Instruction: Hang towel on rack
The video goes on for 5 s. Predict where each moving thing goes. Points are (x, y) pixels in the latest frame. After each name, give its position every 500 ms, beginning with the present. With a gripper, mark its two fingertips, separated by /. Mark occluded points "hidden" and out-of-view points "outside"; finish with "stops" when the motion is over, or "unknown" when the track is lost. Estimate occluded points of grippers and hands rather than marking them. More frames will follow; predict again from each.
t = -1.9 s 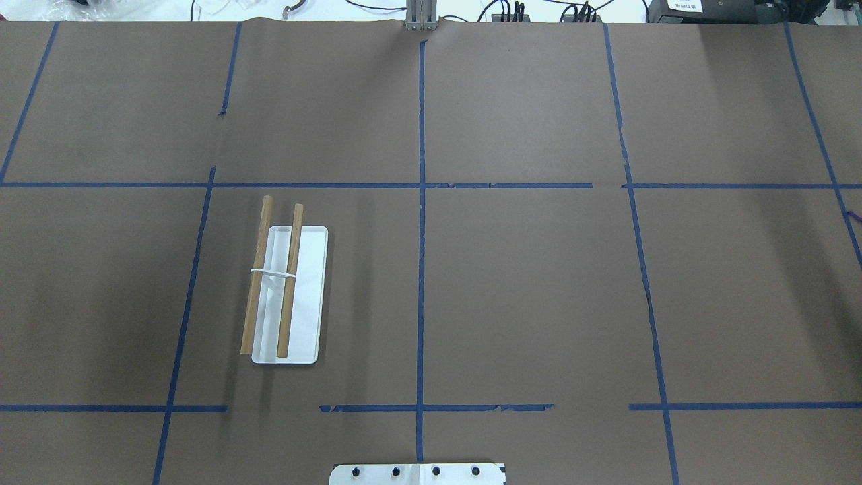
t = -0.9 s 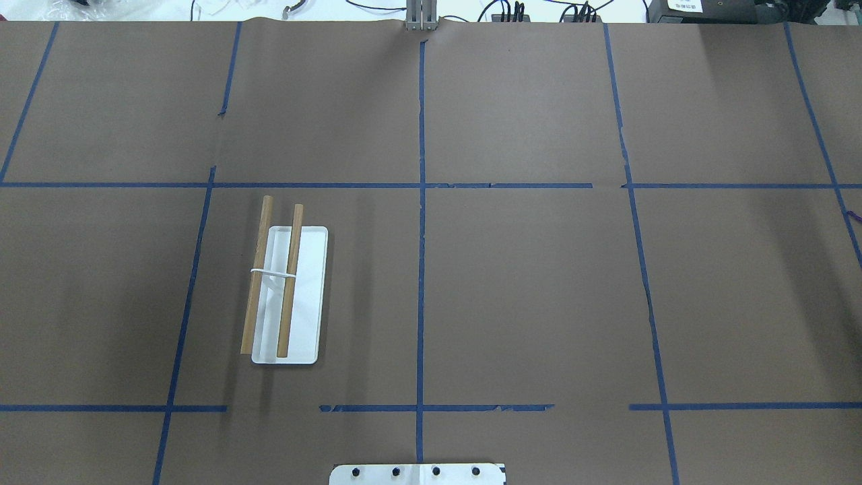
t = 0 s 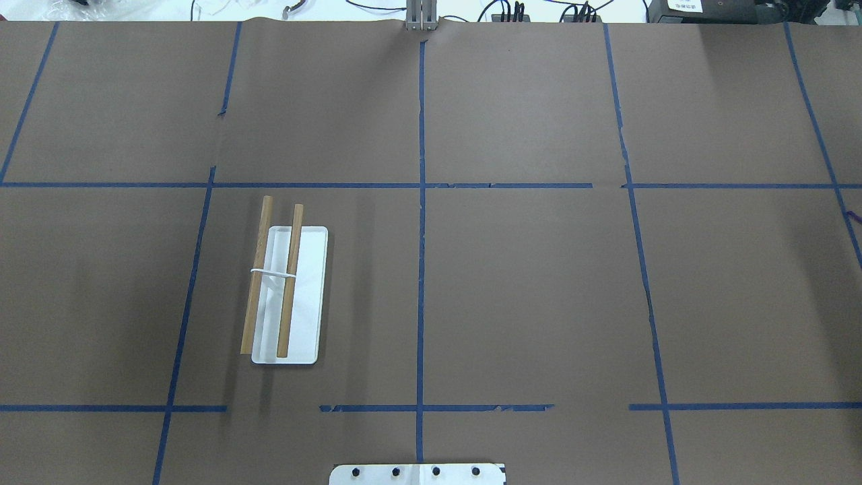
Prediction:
purple towel: (855, 217) (855, 217) (855, 217) (855, 217) (855, 217) (845, 225) (814, 226) (711, 204) (603, 212) (494, 219) (455, 226)
robot's left gripper: outside outside outside outside outside outside outside outside (69, 136)/(107, 125) (190, 148)/(228, 117) (265, 157)/(305, 111)
robot's right gripper: outside outside outside outside outside outside outside (747, 170)/(748, 171) (584, 169)/(585, 170) (490, 180)/(491, 180) (442, 188)/(443, 189)

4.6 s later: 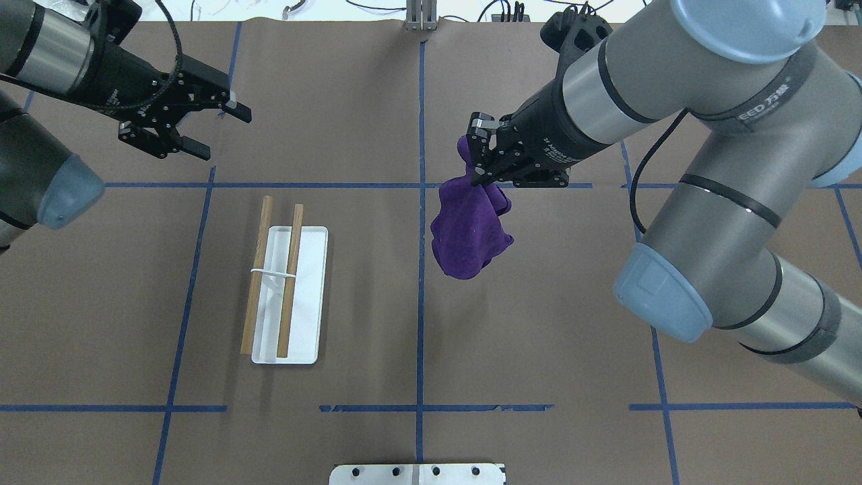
purple towel: (470, 221) (451, 227) (433, 233) (416, 238) (417, 238) (417, 238) (410, 224) (375, 191) (332, 225) (301, 255) (293, 264)
robot's left gripper: (211, 153)/(250, 119) (277, 155)/(316, 107) (334, 155)/(371, 101) (375, 175)/(411, 121) (390, 186)/(422, 139) (405, 171)/(410, 164) (405, 161)/(406, 160) (378, 161)/(379, 160) (336, 192)/(337, 191) (228, 237)/(228, 237) (164, 253)/(164, 253)
robot's right gripper: (476, 181)/(477, 181) (438, 191)/(439, 192) (425, 201)/(426, 201) (412, 209)/(413, 209) (410, 209)/(412, 209) (411, 210)/(413, 209) (414, 212)/(417, 210) (431, 222)/(464, 210) (507, 193)/(562, 179) (584, 164)/(639, 157) (617, 149)/(672, 146)

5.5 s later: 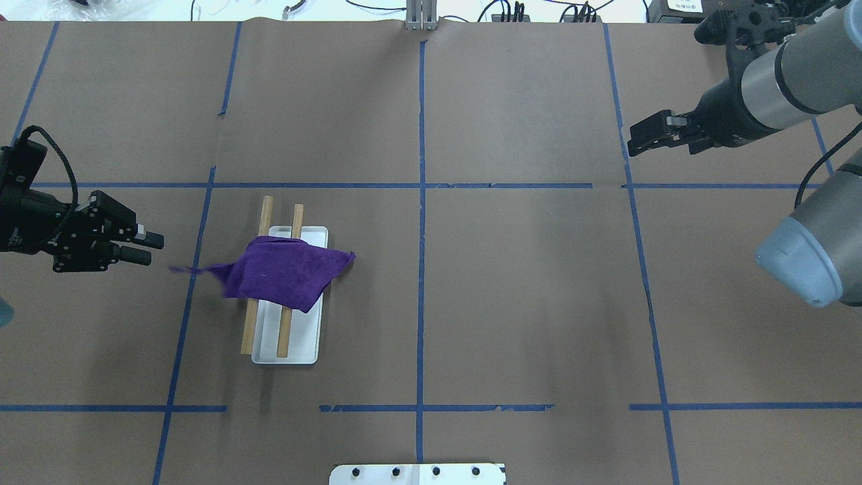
robot's left gripper: (152, 258)/(162, 245) (119, 248)/(146, 215) (13, 215)/(43, 206) outside outside outside outside outside outside outside outside
robot's right gripper: (633, 149)/(688, 147) (676, 153)/(732, 150) (790, 142)/(844, 134) outside outside outside outside outside outside stops

